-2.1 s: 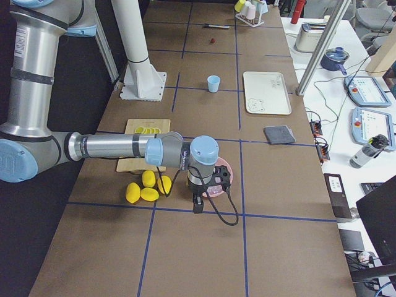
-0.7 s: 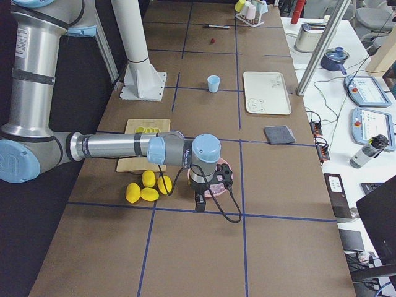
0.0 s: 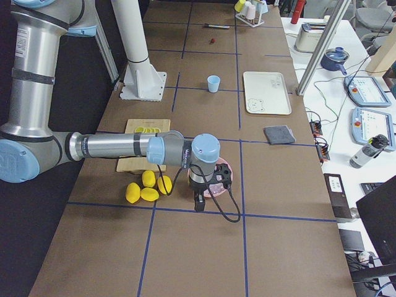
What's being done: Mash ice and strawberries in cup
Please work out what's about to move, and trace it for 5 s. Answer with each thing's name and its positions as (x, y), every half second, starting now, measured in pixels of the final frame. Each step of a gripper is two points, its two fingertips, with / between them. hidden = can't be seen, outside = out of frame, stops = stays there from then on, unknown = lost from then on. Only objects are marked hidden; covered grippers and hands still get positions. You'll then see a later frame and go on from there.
clear ice cube: hidden hidden hidden (198, 177) (198, 177) (198, 177) (198, 176) (200, 172) (201, 169) (203, 148) (205, 118)
robot's right gripper: (195, 187)/(198, 208) (197, 175)/(200, 195) (204, 158)/(201, 175) (206, 158)/(200, 173) (203, 163)/(196, 175) (204, 166)/(196, 178) (206, 166)/(198, 178) (205, 168)/(199, 177) (205, 169)/(202, 173) (210, 150)/(208, 155) (212, 115)/(210, 120)

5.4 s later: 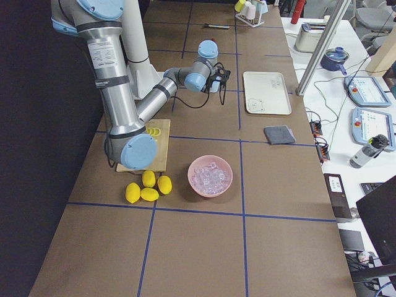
clear ice cube: (207, 91) (211, 82) (214, 76) hidden hidden hidden hidden hidden hidden hidden hidden
robot's right gripper: (210, 88)/(208, 93) (217, 75)/(214, 79) (217, 72)/(214, 76) (215, 74)/(212, 78) (218, 72)/(210, 82) (219, 95)/(212, 108) (209, 133)/(207, 149) (203, 159)/(207, 175) (202, 169)/(207, 185) (202, 170)/(207, 185) (202, 175)/(208, 189)

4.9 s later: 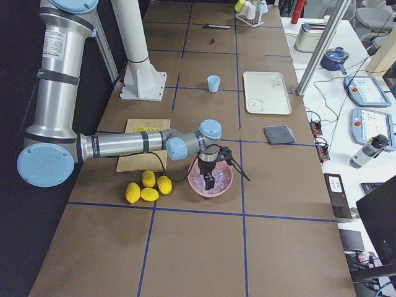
clear ice cube: (209, 185) (209, 184) (209, 179) (210, 165) (209, 134) (208, 102) (209, 80) (212, 75) hidden hidden hidden
robot's right gripper: (202, 174)/(208, 189) (203, 178)/(207, 189) (205, 180)/(206, 184) (207, 164)/(208, 167) (210, 129)/(211, 133) (208, 92)/(207, 95) (212, 77)/(211, 80) (214, 74)/(213, 77) (214, 74)/(212, 79) (215, 72)/(211, 83) (211, 92)/(210, 105)

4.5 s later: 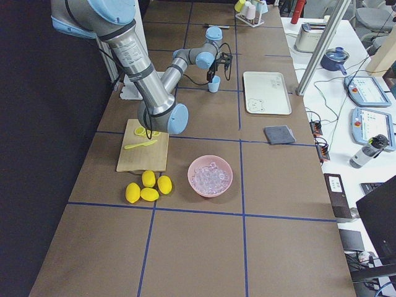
clear ice cube: (215, 183) (215, 183) (215, 183) (215, 183) (215, 183) (215, 183) (215, 183) (215, 182) (215, 182) (215, 181) (215, 169)
robot's right gripper: (215, 72)/(211, 82) (212, 89)/(210, 102) (205, 127)/(208, 142) (206, 153)/(209, 168) (207, 160)/(210, 175) (211, 167)/(215, 183) (211, 169)/(215, 184) (212, 169)/(215, 182) (212, 170)/(215, 183) (212, 171)/(214, 183) (212, 176)/(212, 180)

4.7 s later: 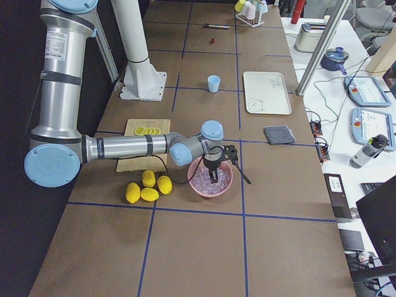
clear ice cube: (215, 181) (216, 158) (218, 135) (217, 112) (215, 95) (213, 88) (211, 81) (210, 77) hidden hidden hidden
robot's left gripper: outside outside outside outside outside outside outside outside outside outside (212, 4)/(209, 8)
robot's right gripper: (211, 173)/(213, 182) (212, 174)/(213, 178) (217, 142)/(218, 146) (218, 102)/(217, 106) (211, 79)/(210, 82) (213, 74)/(211, 77) (211, 75)/(210, 78) (213, 73)/(210, 79) (216, 68)/(210, 79) (214, 82)/(209, 95) (208, 109)/(204, 123)

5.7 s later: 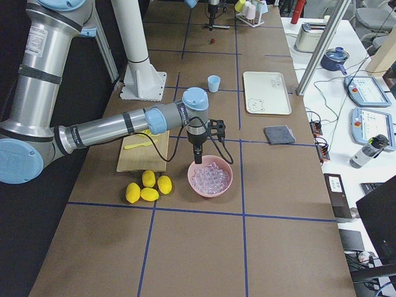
red strawberry: (212, 41) (212, 41) (212, 41) (212, 41) (212, 41) (212, 41) (211, 50) (210, 63) (209, 72) hidden hidden
robot's left gripper: (212, 27)/(210, 33) (214, 37)/(213, 43) (213, 39)/(213, 45) (213, 39)/(212, 45) (213, 41)/(212, 45) (212, 43)/(212, 44) (213, 50)/(213, 51) (208, 67)/(209, 68) (210, 74)/(211, 75) (213, 75)/(214, 76) (213, 74)/(215, 75)

